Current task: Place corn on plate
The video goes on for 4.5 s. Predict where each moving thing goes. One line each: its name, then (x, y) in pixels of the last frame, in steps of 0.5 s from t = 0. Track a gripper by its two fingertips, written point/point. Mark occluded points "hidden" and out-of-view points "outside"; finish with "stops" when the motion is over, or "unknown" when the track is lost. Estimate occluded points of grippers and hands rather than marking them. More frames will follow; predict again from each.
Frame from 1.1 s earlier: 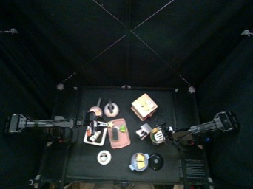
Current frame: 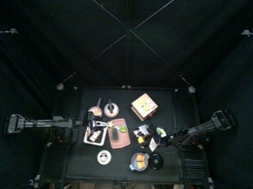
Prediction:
yellow toy corn: (141, 140) (135, 142) (125, 140) (123, 140) (122, 140) (121, 140) (120, 136) (121, 139) (123, 143) (122, 142)
robot's right gripper: (140, 146)/(143, 140) (134, 147)/(136, 140) (123, 145)/(126, 139) (122, 144)/(125, 138) (122, 144)/(125, 138) (119, 150)/(121, 144) (118, 141)/(122, 135) (118, 145)/(123, 139) (119, 145)/(124, 140) (118, 144)/(124, 137)

